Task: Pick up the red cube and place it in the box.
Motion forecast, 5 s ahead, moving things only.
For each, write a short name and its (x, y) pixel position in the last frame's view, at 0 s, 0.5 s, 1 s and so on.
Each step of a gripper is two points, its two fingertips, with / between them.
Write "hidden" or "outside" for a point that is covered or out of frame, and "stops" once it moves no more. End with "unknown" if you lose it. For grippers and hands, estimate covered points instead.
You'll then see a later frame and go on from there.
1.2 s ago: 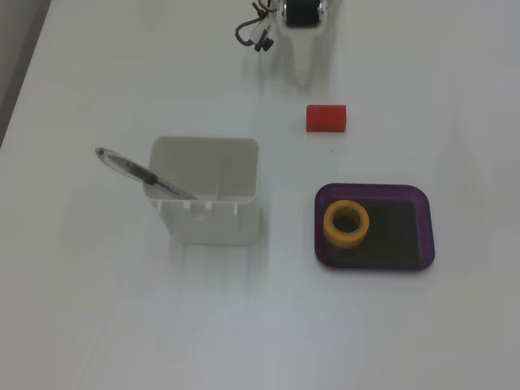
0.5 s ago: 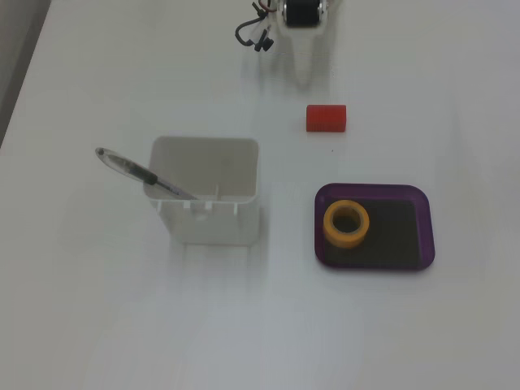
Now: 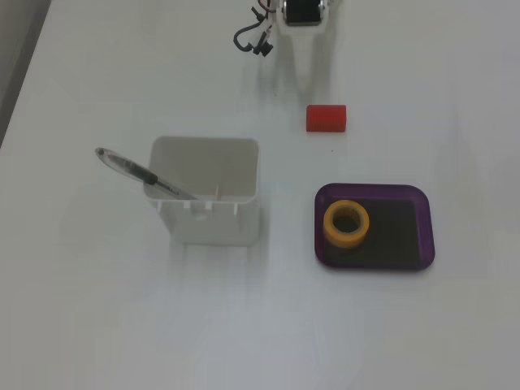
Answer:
red cube: (326, 119) (326, 119) (326, 119) (326, 119) (326, 118) (341, 106) (396, 92) (432, 143) (416, 197) (417, 215) (418, 234)
gripper: (302, 83)/(302, 84) (304, 73)/(304, 73) (313, 91)/(310, 112) (330, 91)/(331, 115) (330, 104)/(330, 125) (335, 111)/(335, 116) (411, 82)/(414, 86) (439, 143)/(443, 148) (430, 191)/(432, 196) (419, 196)/(420, 201) (430, 209)/(434, 220)

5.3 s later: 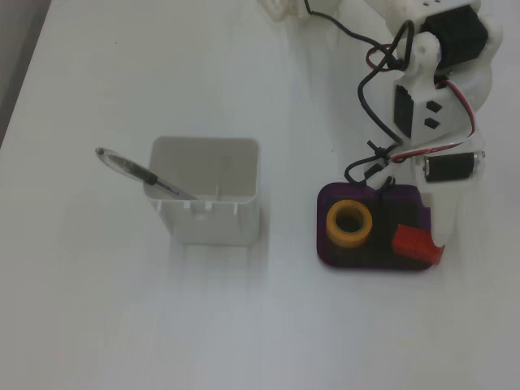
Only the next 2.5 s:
gripper: (430, 203)/(437, 224) (452, 127)/(462, 146) (392, 26)/(396, 38) (323, 46)/(322, 57) (300, 80)/(295, 86) (299, 88)/(296, 93)

